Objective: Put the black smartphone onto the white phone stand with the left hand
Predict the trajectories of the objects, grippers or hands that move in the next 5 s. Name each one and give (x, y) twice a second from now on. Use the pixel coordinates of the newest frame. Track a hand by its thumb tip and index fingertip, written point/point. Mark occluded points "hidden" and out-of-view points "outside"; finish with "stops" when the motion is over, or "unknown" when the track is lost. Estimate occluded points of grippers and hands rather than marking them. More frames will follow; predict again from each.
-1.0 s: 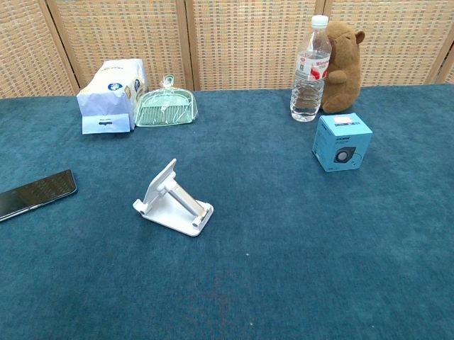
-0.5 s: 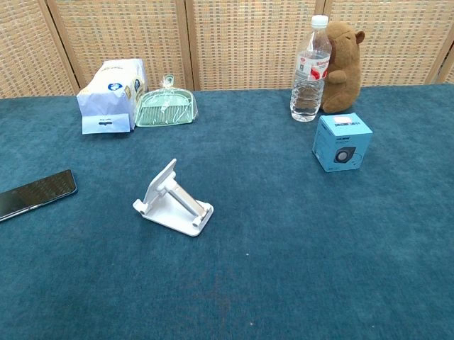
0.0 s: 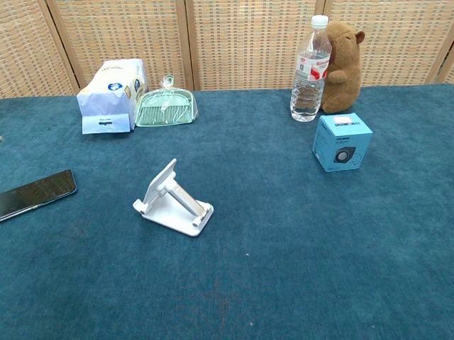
black smartphone: (30, 196) (30, 196) (31, 197) (39, 204) (43, 206) (43, 206) (43, 207) (41, 209) (38, 208) (39, 190) (69, 154)
left robot hand: outside (8, 168)/(51, 144) (38, 165)/(82, 154) (60, 184)/(105, 163) (43, 217)/(89, 167) (32, 233)/(76, 173) (43, 236)/(86, 183) (49, 239)/(86, 193) (53, 237)/(82, 194) (56, 215)/(82, 170) (80, 171)/(101, 122)

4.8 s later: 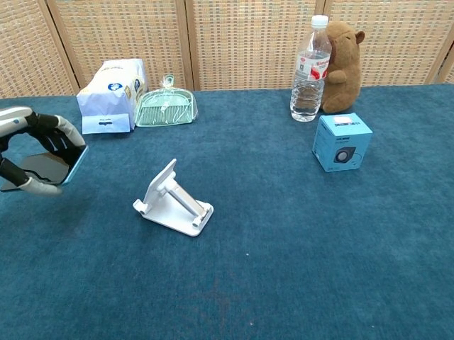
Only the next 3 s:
black smartphone: (44, 170) (107, 130) (125, 155) (141, 156) (153, 158) (153, 167) (162, 169)
left robot hand: (60, 191)/(84, 144) (109, 142)/(128, 89) (121, 158)/(145, 115) (138, 157)/(161, 116) (151, 159)/(174, 118) (143, 164)/(168, 117) (121, 150)/(146, 76)

